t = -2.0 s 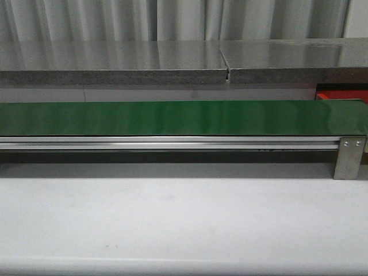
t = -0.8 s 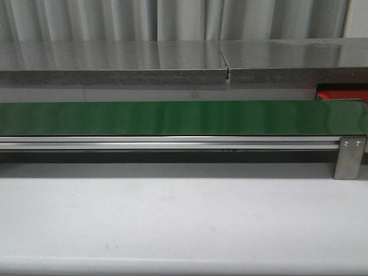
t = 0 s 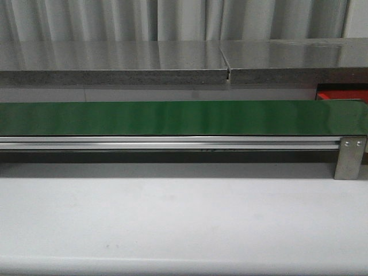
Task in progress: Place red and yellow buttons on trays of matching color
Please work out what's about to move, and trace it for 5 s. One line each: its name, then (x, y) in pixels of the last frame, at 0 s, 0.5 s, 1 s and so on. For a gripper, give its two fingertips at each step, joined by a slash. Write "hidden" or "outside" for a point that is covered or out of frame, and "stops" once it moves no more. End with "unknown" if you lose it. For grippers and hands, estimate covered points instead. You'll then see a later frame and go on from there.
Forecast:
red push button: hidden hidden hidden hidden hidden hidden (3, 109) (7, 104) (14, 101) (27, 101) (39, 101)

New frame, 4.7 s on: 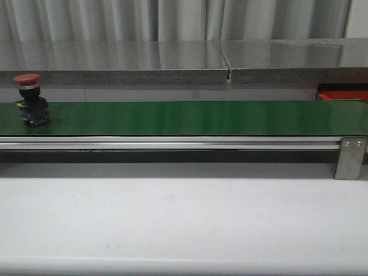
red push button: (33, 101) (43, 101) (55, 101) (68, 101) (81, 101) (93, 101) (107, 100) (119, 100) (131, 100) (143, 100) (156, 100)
yellow push button: hidden hidden hidden hidden hidden hidden hidden (2, 108) (7, 103) (12, 99) (23, 99)
robot's right gripper: outside outside outside outside outside outside outside outside outside outside (280, 31)/(301, 21)

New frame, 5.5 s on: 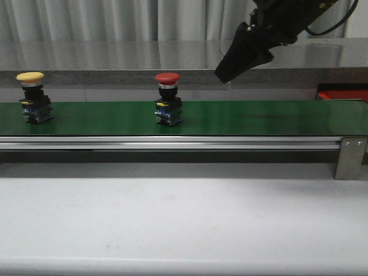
red push button: (168, 100) (181, 100) (194, 100) (206, 100) (233, 83) (307, 18) hidden hidden hidden hidden hidden
yellow push button: (35, 98) (47, 98) (59, 98) (71, 98) (83, 98) (95, 98) (107, 98) (120, 98) (132, 98) (145, 98) (158, 98)
robot's right gripper: (221, 72)/(234, 59) (204, 81)/(216, 69) (196, 94)/(207, 82) (194, 91)/(203, 82) (204, 89)/(210, 81) outside outside outside outside outside outside

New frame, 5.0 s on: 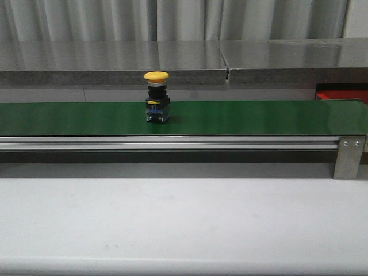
yellow push button: (158, 98) (171, 97) (182, 97) (194, 97) (206, 97) (223, 89) (252, 57) hidden hidden hidden hidden
robot's right gripper: outside (296, 38)/(310, 32) (220, 59)/(231, 47) (198, 88)/(209, 73) (199, 92)/(209, 77) (205, 91)/(211, 82) (269, 18)/(276, 13) outside outside outside outside

